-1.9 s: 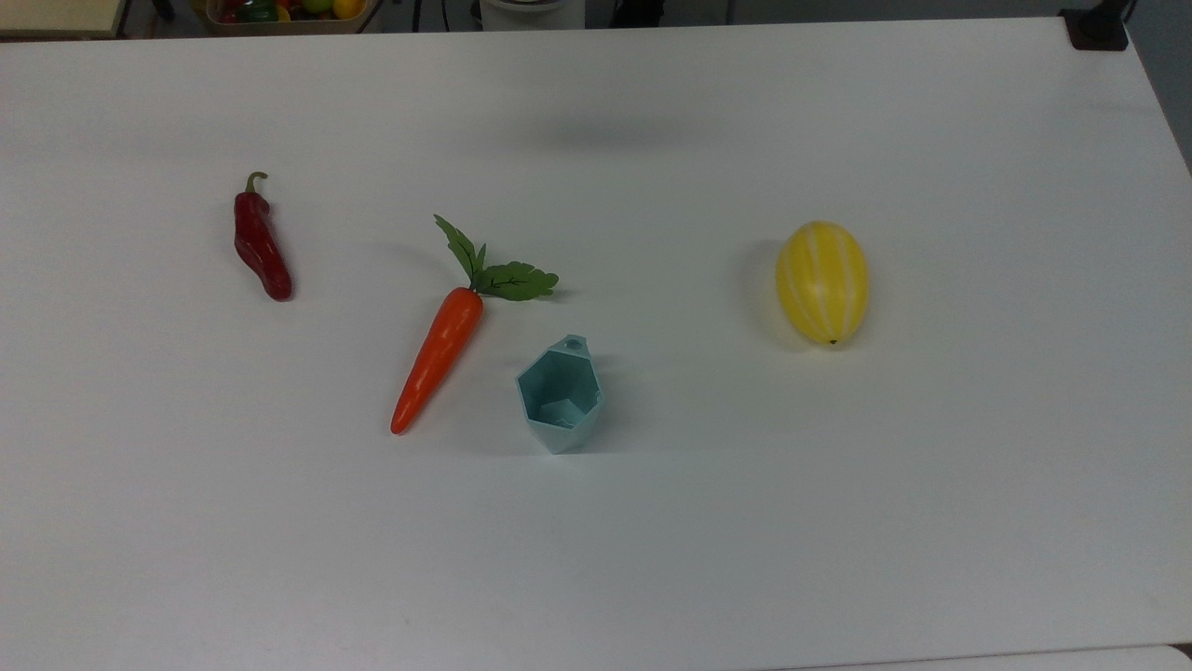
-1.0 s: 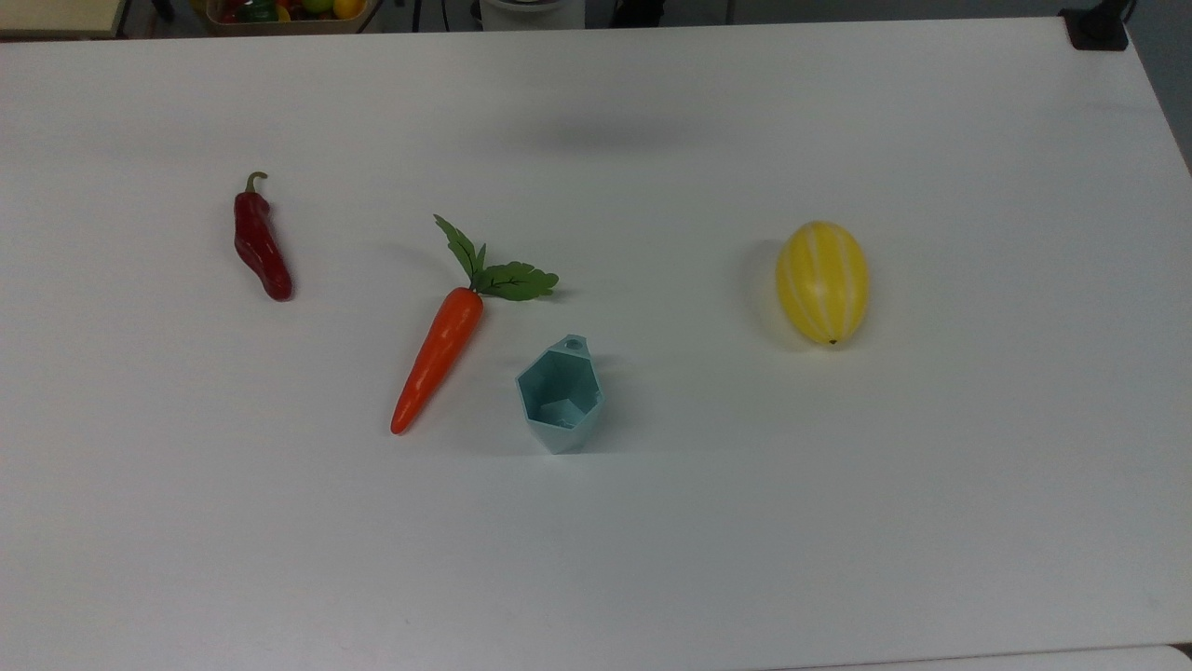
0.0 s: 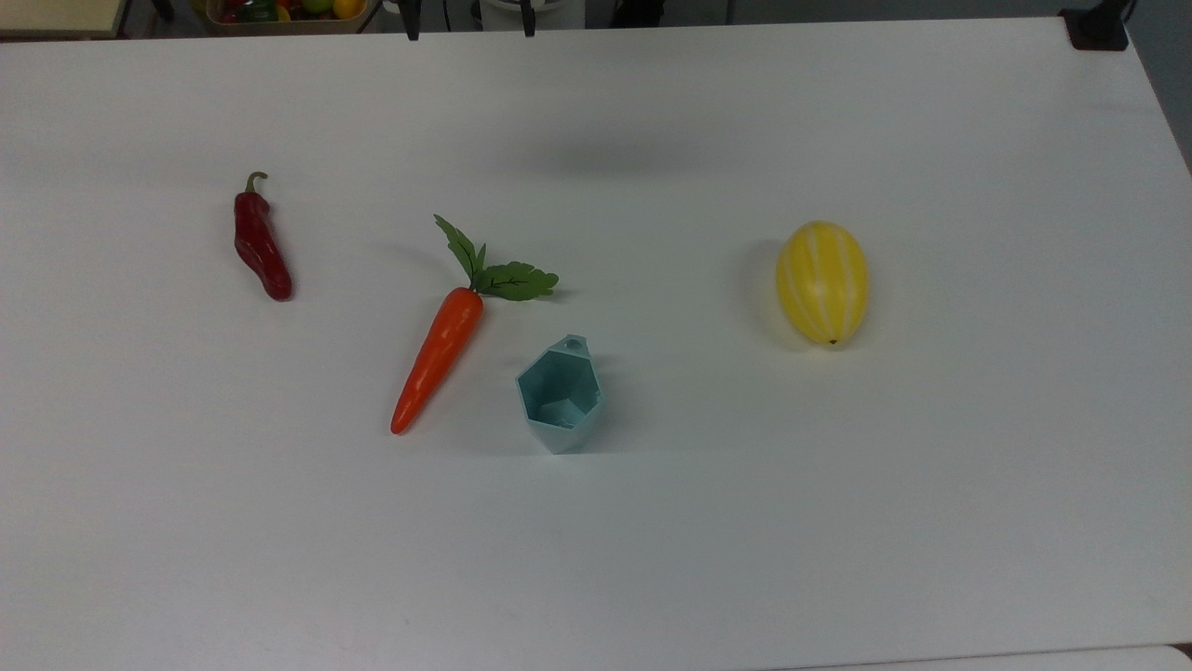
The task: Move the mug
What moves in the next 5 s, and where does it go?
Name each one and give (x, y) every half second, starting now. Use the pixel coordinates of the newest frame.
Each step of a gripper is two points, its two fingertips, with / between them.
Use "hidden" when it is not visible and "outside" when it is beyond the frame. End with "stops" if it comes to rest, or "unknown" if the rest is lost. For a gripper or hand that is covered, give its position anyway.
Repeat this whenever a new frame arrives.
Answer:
black two-finger gripper: (414, 39)/(529, 35) (416, 79)/(530, 90) (437, 125)/(550, 138) (476, 210)/(584, 224) (506, 287)/(605, 307) (518, 331)/(612, 352) (527, 352)/(602, 369) (542, 358)/(592, 369) (555, 358)/(592, 366) (561, 358)/(592, 365) (546, 343)/(581, 352)

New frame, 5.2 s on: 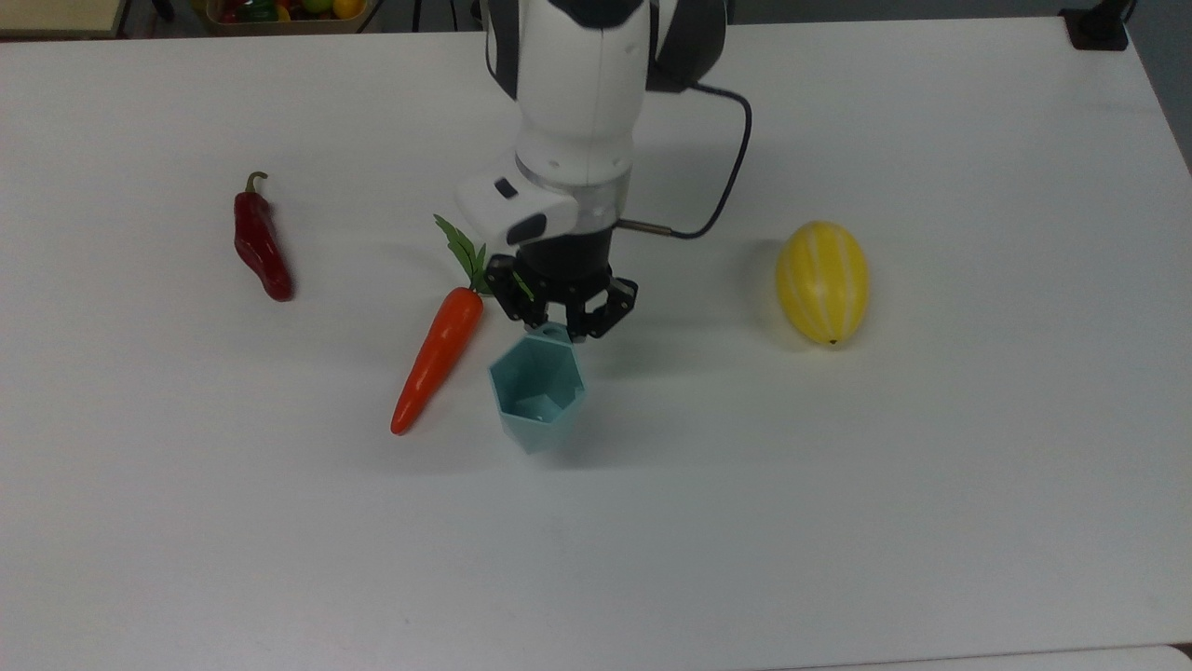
teal hexagonal mug: (538, 388) (483, 267) (481, 143) (489, 110) (480, 127) (474, 157) (475, 175) stops
black two-finger gripper: (534, 332)/(572, 341) (483, 208)/(526, 217) (459, 81)/(504, 84) (465, 61)/(503, 59) (455, 84)/(491, 81) (451, 112)/(485, 110) (453, 129)/(486, 127) (445, 137)/(499, 133) (434, 145)/(515, 140) (413, 105)/(504, 105) outside

